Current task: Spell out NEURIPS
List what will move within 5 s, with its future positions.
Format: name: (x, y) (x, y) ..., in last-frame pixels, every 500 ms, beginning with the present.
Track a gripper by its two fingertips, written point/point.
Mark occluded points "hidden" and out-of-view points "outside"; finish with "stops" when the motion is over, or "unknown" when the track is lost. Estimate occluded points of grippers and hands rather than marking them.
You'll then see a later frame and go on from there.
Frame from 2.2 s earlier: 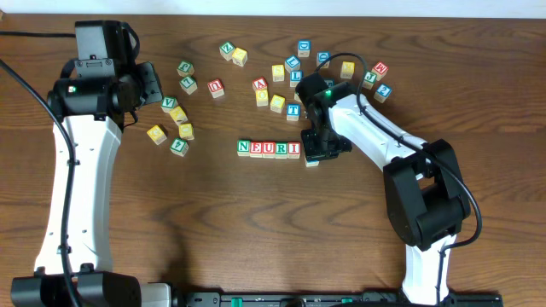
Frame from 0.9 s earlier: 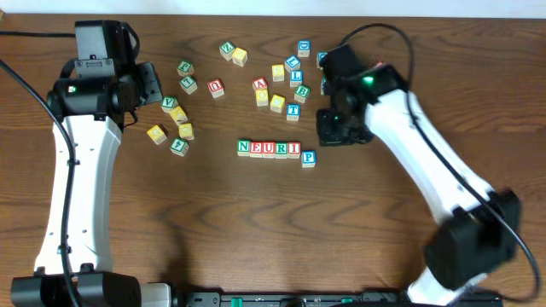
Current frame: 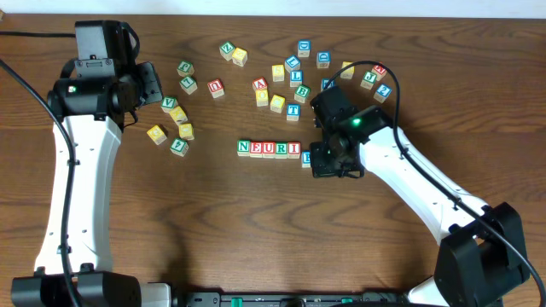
robot's right gripper: (323, 169)/(323, 169) (323, 171)/(323, 171) (318, 172)/(318, 172) (318, 174)/(318, 174) (314, 176)/(314, 176) (309, 172)/(309, 172) (307, 165)/(307, 165) (306, 162)/(306, 162) (306, 160)/(306, 160) (309, 147)/(309, 147) (320, 146)/(320, 146)

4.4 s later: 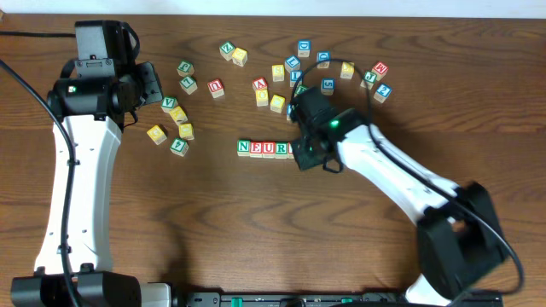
robot's right gripper: (307, 154)/(307, 154) (321, 146)/(321, 146) (315, 148)/(315, 148) (319, 146)/(319, 146) (316, 88)/(325, 88) (308, 92)/(336, 92) (302, 95)/(340, 94) (296, 61)/(329, 60) (253, 67)/(284, 62) (288, 57)/(317, 56) (316, 51)/(345, 52)

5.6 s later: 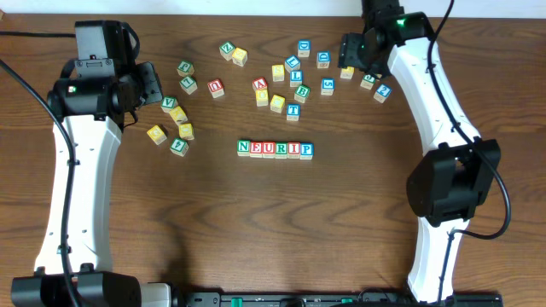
robot's left gripper: (134, 82)/(155, 78) (134, 82)/(155, 78) (134, 81)/(155, 77) (138, 79)/(158, 75) (140, 85)/(160, 81) (140, 87)/(160, 83) (140, 87)/(160, 83) (140, 87)/(160, 83) (140, 87)/(160, 83) (146, 88)/(165, 85) (147, 87)/(166, 83)
robot's right gripper: (344, 59)/(373, 64) (337, 63)/(365, 69) (325, 69)/(356, 72) (323, 70)/(354, 72) (319, 71)/(351, 73) (319, 71)/(351, 73) (319, 71)/(351, 73) (319, 71)/(351, 73) (319, 71)/(351, 73) (332, 61)/(348, 62) (320, 59)/(337, 60)

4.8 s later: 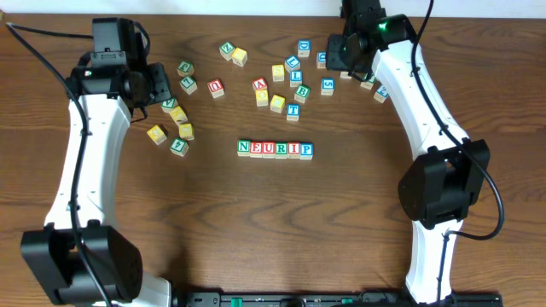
robot's left gripper: (148, 87)/(167, 83) (133, 89)/(152, 84) (133, 89)/(151, 84) (133, 90)/(151, 85) (133, 93)/(152, 88) (133, 93)/(152, 88) (144, 86)/(163, 81) (167, 79)/(186, 76) stops
robot's right gripper: (329, 58)/(345, 60) (316, 59)/(334, 61) (315, 59)/(334, 61) (315, 60)/(334, 62) (315, 60)/(335, 62) (316, 62)/(335, 64) stops

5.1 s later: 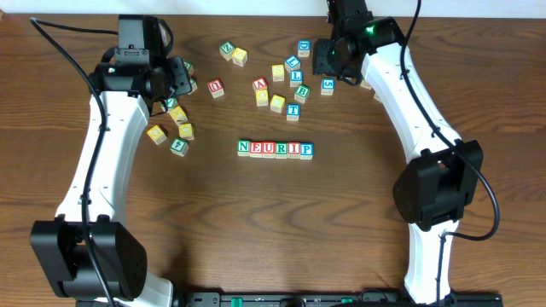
yellow S block: (278, 73) hidden hidden (278, 73) hidden hidden hidden hidden (336, 127) (332, 150) (328, 161)
robot's left gripper: (168, 80)/(187, 75) (166, 80)/(185, 75) (129, 93)/(148, 87) (130, 95)/(148, 89) (130, 96)/(148, 89) (130, 96)/(148, 89) (121, 99)/(157, 86) stops
robot's right gripper: (315, 64)/(337, 66) (304, 54)/(326, 56) (264, 62)/(283, 61) (267, 63)/(283, 62) (271, 68)/(281, 67) (273, 67)/(280, 67) (293, 43)/(303, 43) (331, 79)/(341, 79) (330, 120)/(338, 120) (327, 144)/(339, 143) (326, 143)/(335, 143)

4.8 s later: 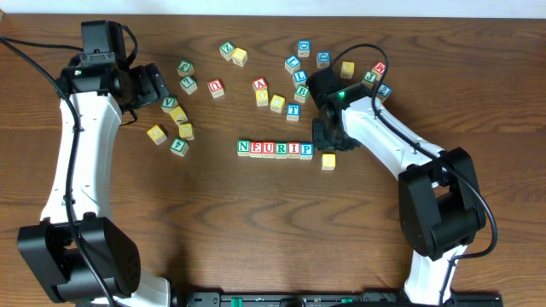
yellow S block: (328, 161) (328, 161) hidden hidden hidden (325, 151) (325, 151) (325, 151) (323, 151) stops
robot's right gripper: (326, 143)/(339, 143) (330, 154)/(332, 154) (329, 178)/(330, 178) (323, 165)/(326, 165) (327, 155)/(329, 155) (341, 146)/(343, 146) (338, 149)/(342, 150) (335, 146)/(339, 147) (333, 148)/(337, 148) (329, 145)/(333, 146) (328, 147)/(332, 147)

